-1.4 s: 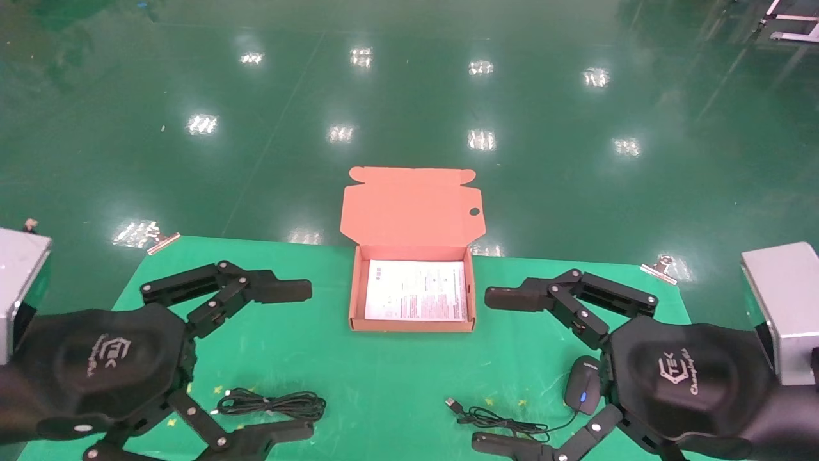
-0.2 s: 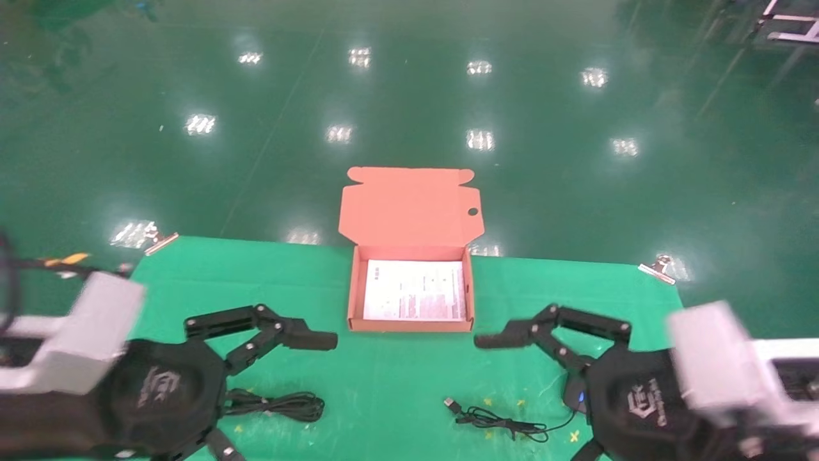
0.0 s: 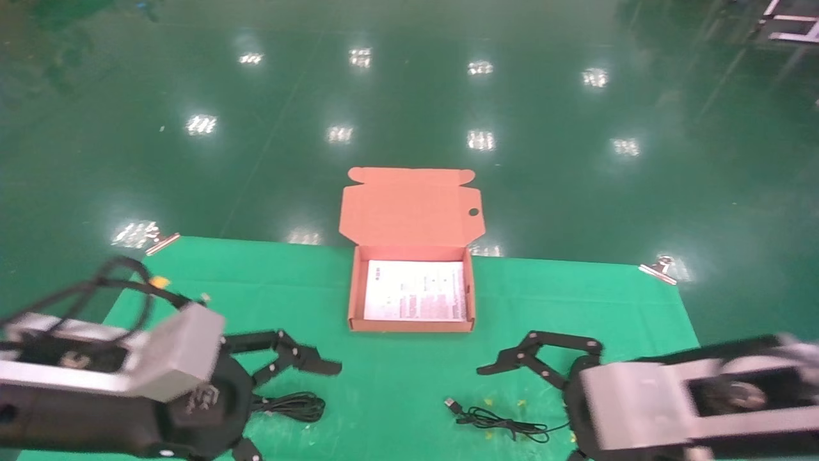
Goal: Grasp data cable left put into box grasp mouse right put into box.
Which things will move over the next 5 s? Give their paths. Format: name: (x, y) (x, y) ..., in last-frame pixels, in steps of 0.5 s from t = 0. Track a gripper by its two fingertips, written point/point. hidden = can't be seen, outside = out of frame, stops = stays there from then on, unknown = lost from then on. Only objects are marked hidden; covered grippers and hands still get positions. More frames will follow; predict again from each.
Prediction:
bundled black data cable: (271, 405) (271, 405) (271, 405) (271, 405) (271, 405) (271, 405) (271, 405) (269, 406) (266, 406) (259, 351) (272, 235)
black wired mouse: (584, 384) (584, 384) (584, 384) (584, 384) (584, 384) (584, 384) (584, 384) (584, 384) (584, 384) (584, 361) (503, 236)
robot's left gripper: outside/(335, 381) outside/(314, 413) (261, 455)/(276, 395) (262, 445)/(267, 391) (267, 441)/(267, 390) (265, 438)/(265, 390) (267, 433)/(267, 397) (269, 423)/(269, 408) (269, 417)/(268, 410) (260, 385)/(260, 378) (263, 281)/(263, 275)
robot's right gripper: outside/(490, 390) outside/(524, 415) outside/(534, 412) (546, 451)/(521, 397) (531, 449)/(512, 396) (529, 445)/(511, 395) (525, 439)/(511, 401) (519, 428)/(513, 412) (516, 421)/(515, 417) (528, 380)/(528, 377) (537, 232)/(537, 229)

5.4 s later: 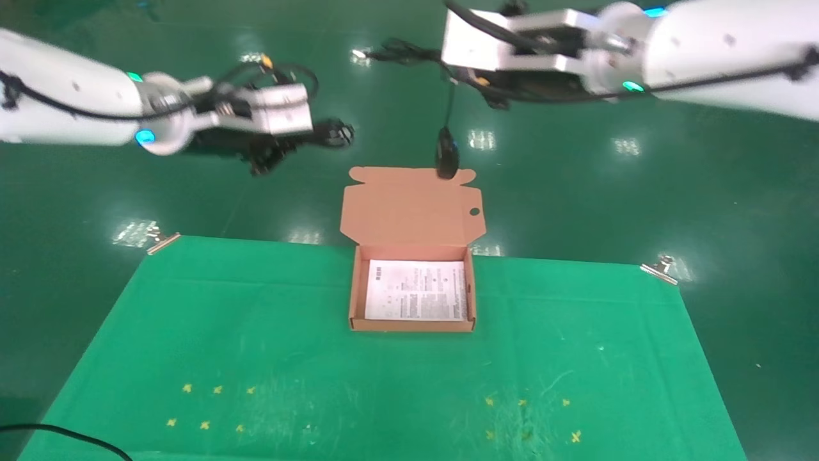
bundled black data cable: (290, 138) (262, 138) (240, 143) (234, 150) (234, 150) (234, 150) (283, 168) (355, 218) (412, 265) (418, 280) (415, 288)
black wired mouse: (447, 154) (429, 176) (406, 214) (387, 257) (396, 283) (401, 297) (401, 303) stops
robot's left gripper: (285, 175)/(284, 168) (275, 135)/(274, 128) (231, 153)/(230, 146) (223, 158)/(222, 151) (223, 159)/(222, 151) (223, 159)/(221, 151) (264, 175)/(263, 168) (357, 220)/(357, 214) (400, 264)/(401, 258) (410, 271)/(411, 264) (404, 236)/(405, 217)
robot's right gripper: (469, 98)/(469, 95) (420, 83)/(420, 80) (407, 129)/(407, 126) (389, 182)/(389, 179) (407, 233)/(407, 231) (414, 263)/(415, 261) (430, 252)/(432, 244) (499, 222)/(506, 194) (547, 227)/(561, 179) (556, 230)/(572, 177) (559, 202)/(574, 146)

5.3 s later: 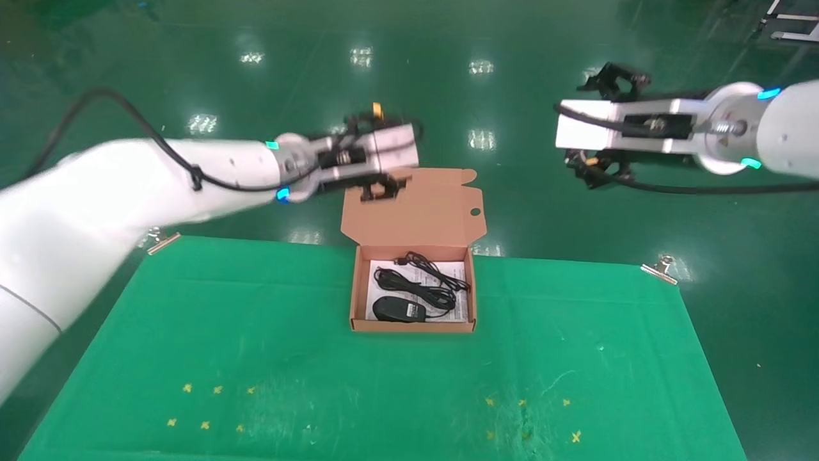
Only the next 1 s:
robot's left gripper: (400, 195)/(396, 163) (399, 229)/(384, 184) (397, 262)/(376, 213)
robot's right gripper: (564, 175)/(575, 116) (538, 244)/(549, 188) (504, 310)/(517, 253)

